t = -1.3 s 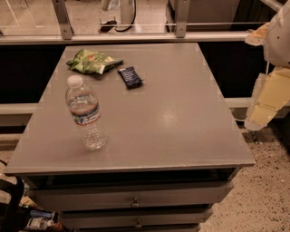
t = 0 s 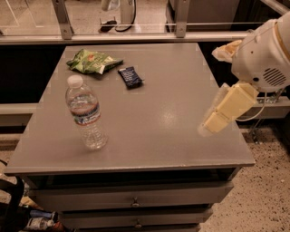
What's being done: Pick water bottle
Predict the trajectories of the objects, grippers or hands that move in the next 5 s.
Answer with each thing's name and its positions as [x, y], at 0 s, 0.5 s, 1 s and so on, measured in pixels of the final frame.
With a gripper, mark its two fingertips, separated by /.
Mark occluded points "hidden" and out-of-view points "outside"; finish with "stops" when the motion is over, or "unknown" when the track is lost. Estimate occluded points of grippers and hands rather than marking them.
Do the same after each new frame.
robot gripper: [203, 131]/[213, 53] [157, 131]/[178, 60] [132, 130]/[158, 61] [119, 130]/[147, 62] [110, 133]/[139, 66] [102, 134]/[130, 70] [93, 134]/[119, 73] [84, 133]/[109, 73] [77, 130]/[100, 78] [71, 124]/[92, 85] [66, 119]/[84, 92]

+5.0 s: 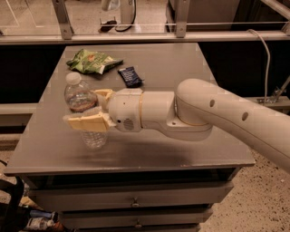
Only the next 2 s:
clear plastic water bottle: [85, 112] [84, 112] [83, 113] [79, 103] [73, 87]
robot gripper: [66, 119]/[84, 92] [66, 117]/[83, 93] [64, 118]/[82, 95] [60, 111]/[77, 85] [53, 96]/[72, 68]

